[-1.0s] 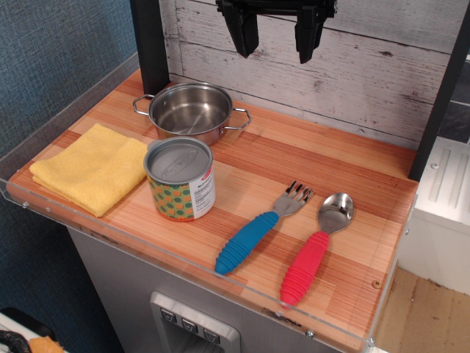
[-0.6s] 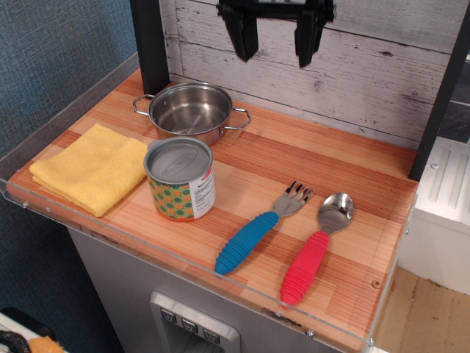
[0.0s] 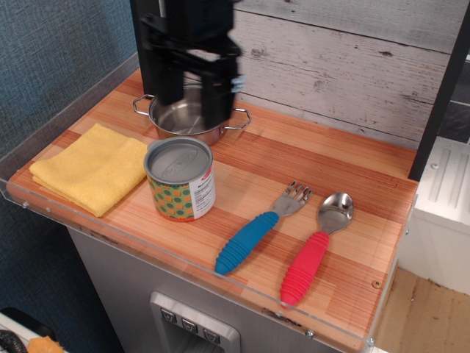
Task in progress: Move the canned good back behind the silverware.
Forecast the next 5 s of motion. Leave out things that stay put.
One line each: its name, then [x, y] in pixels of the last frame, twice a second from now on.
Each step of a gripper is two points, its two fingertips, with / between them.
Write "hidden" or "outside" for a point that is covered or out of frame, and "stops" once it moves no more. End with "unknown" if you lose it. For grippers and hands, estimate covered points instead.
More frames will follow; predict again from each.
green and orange patterned can: [181, 179] [181, 179] [181, 179] [184, 176] [189, 173] [211, 163] [233, 154] [250, 149] [271, 143] [298, 141] [322, 140]
black robot gripper: [170, 102]/[216, 124] [121, 145]/[153, 180] [97, 169]/[126, 204] [119, 165]/[146, 199] [138, 161]/[163, 195] [162, 149]/[187, 182] [187, 138]/[210, 168] [205, 128]/[228, 159] [227, 128]/[249, 159] [253, 130]/[276, 161] [277, 132]/[300, 163]

